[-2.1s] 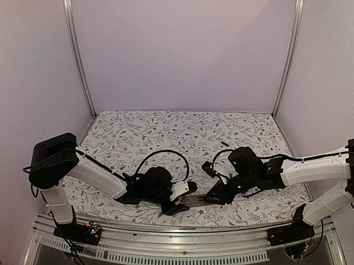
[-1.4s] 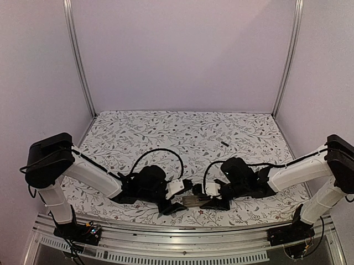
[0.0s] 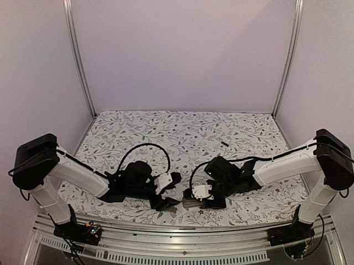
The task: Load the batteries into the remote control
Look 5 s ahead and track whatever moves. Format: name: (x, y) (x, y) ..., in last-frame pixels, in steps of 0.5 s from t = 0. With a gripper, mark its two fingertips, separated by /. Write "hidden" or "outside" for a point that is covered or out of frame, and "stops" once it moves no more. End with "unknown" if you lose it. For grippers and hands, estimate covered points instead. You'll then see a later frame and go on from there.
small purple battery: (225, 144) (225, 144) (225, 144) hidden hidden (225, 144) hidden hidden (215, 133) (198, 115) (177, 108)
robot's left gripper: (174, 188)/(179, 202) (174, 187)/(179, 202) (174, 187)/(179, 202) (174, 188)/(179, 203) (174, 188)/(179, 203) (174, 187)/(179, 202) (174, 186)/(179, 201) (174, 186)/(179, 201) (173, 182)/(179, 197) (173, 156)/(181, 168) (172, 112)/(179, 121)
robot's right gripper: (202, 207)/(201, 197) (201, 205)/(200, 199) (201, 204)/(200, 199) (201, 206)/(200, 196) (210, 152)/(216, 144) (223, 139)/(231, 135) (224, 145)/(230, 142) (224, 145)/(225, 144) (222, 143)/(223, 142) (199, 115)/(199, 114) (175, 112)/(175, 111)

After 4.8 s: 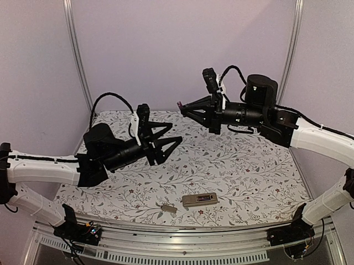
small purple battery: (181, 108) (173, 108) (173, 107) (172, 107) (171, 114) (169, 127) (169, 131) (170, 130) (168, 114) stops
robot's left gripper: (171, 125)/(181, 138) (176, 114)/(180, 119) (179, 117)/(179, 118) (178, 116)/(178, 118) (172, 122)/(174, 123) (168, 131)/(169, 133) (170, 135)/(171, 137) (168, 133)/(174, 140) (154, 122)/(166, 137) (165, 113)/(171, 120) (168, 113)/(172, 119)
robot's right gripper: (182, 110)/(183, 109) (173, 111)/(174, 110) (173, 110)/(174, 109) (173, 111)/(174, 109) (173, 112)/(180, 102) (168, 123)/(178, 118) (167, 129)/(172, 127) (171, 127)/(172, 127) (171, 107)/(172, 106) stops

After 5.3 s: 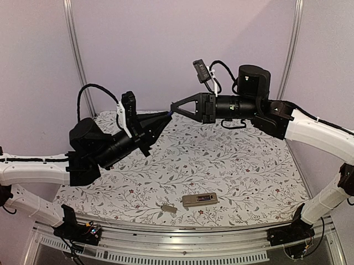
small purple battery: (169, 113) (165, 131) (179, 155) (193, 178) (201, 193) (201, 195) (203, 196) stops
robot's left gripper: (169, 115)/(170, 116) (162, 135)/(163, 135) (184, 179)/(184, 180) (200, 191)/(200, 192) (197, 194)/(197, 195) (199, 196)/(199, 197) (199, 197)/(199, 198) (202, 197)/(202, 198) stops
robot's right gripper: (172, 108)/(172, 107) (200, 151)/(206, 139) (224, 192)/(225, 175) (227, 165)/(234, 152) (225, 165)/(232, 153) (225, 166)/(232, 155) (225, 165)/(232, 154) (221, 169)/(229, 168) (221, 168)/(229, 169) (217, 185)/(223, 186) (210, 188)/(215, 188)

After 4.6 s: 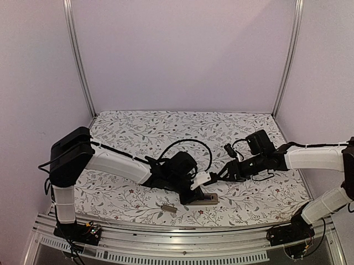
robot's left gripper: (203, 198)/(203, 199) (202, 198)/(203, 199) (202, 198)/(203, 199) (202, 198)/(203, 199) (202, 197)/(202, 198) (201, 197)/(201, 198) (200, 196)/(201, 198) (200, 196)/(201, 197) (201, 198)/(201, 199) (195, 197)/(196, 198) (201, 196)/(201, 197)
robot's right gripper: (217, 178)/(223, 179) (207, 187)/(212, 187) (208, 195)/(212, 193) (205, 196)/(208, 194) (211, 187)/(215, 183) (210, 183)/(218, 182) (219, 195)/(219, 177) (219, 219)/(214, 204) (220, 206)/(218, 189) stops

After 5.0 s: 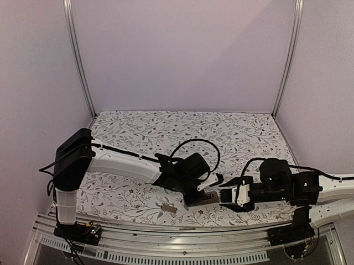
robot's left gripper: (202, 196)/(202, 198) (203, 198)/(203, 199) (203, 198)/(203, 199) (203, 197)/(204, 198) (203, 197)/(204, 198) (203, 197)/(204, 198) (203, 196)/(204, 199) (200, 194)/(202, 203) (184, 197)/(187, 208) (185, 196)/(188, 209) (185, 198)/(188, 213)
robot's right gripper: (220, 204)/(219, 187) (217, 214)/(215, 197) (218, 221)/(214, 206) (213, 207)/(212, 193) (211, 206)/(210, 195) (208, 204)/(207, 195) (208, 203)/(207, 195) (208, 202)/(207, 195) (207, 203)/(207, 195) (204, 198)/(203, 187) (204, 161)/(212, 155)

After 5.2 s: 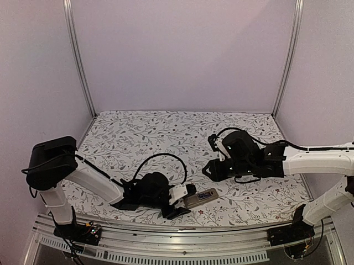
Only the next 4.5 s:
robot's right gripper: (203, 171)/(209, 170) (196, 191)/(202, 191) (198, 194)/(202, 193) stops

